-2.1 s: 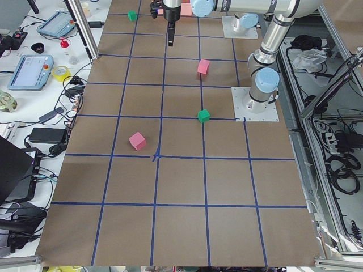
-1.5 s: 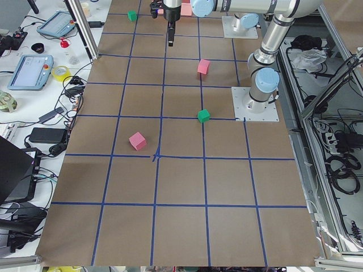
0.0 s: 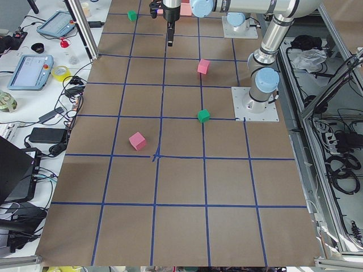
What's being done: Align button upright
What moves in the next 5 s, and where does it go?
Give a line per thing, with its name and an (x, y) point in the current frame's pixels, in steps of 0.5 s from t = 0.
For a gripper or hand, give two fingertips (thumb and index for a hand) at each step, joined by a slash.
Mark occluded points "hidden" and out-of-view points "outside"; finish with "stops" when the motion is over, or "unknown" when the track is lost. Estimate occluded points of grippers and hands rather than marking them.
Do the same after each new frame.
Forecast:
robot's right gripper: outside outside (172, 3)/outside (174, 4)/outside (174, 4)/outside (172, 4)/outside (171, 5)/outside (172, 5)/(173, 1) (172, 4)/(172, 2) outside outside

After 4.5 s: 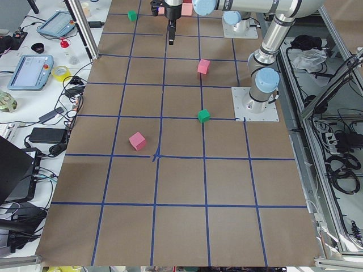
yellow-capped push button: hidden hidden (161, 16) (161, 29) (163, 46) (164, 53) (165, 56) stops
human hand: outside outside (350, 180)/(348, 185) (338, 190)/(343, 196) (324, 201)/(337, 207) outside outside outside outside outside outside
robot's right gripper: outside outside (155, 2)/outside (155, 32)/(156, 29) (159, 50)/(160, 47) (160, 56)/(161, 53) (161, 58)/(161, 55) (161, 59)/(161, 55) (161, 59)/(161, 56) (162, 59)/(162, 56) (161, 57)/(162, 51)

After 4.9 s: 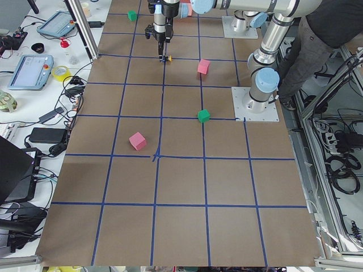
yellow-capped push button: (166, 58) (166, 58) (166, 58) (166, 58) (166, 58) (166, 58) (166, 58) (162, 55) (158, 51) (153, 47) hidden
robot's left gripper: (168, 43)/(168, 32) (169, 44)/(169, 33) (165, 49)/(164, 38) (164, 55)/(163, 44) (167, 58)/(167, 48) (168, 61)/(168, 52) (168, 63)/(169, 54) (167, 61)/(168, 57) (157, 58)/(157, 54) (157, 47)/(154, 42) (164, 41)/(159, 38)
robot's right gripper: (161, 59)/(162, 53) (161, 39)/(162, 32) (166, 12)/(168, 4) outside stops

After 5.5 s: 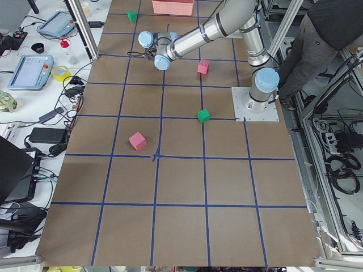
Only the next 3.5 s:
robot's left gripper: (163, 48)/(158, 47) (164, 49)/(159, 48) (165, 47)/(153, 43) (158, 29)/(144, 22) (168, 20)/(155, 10) (170, 35)/(166, 23) (163, 38)/(167, 28) (165, 38)/(167, 27)

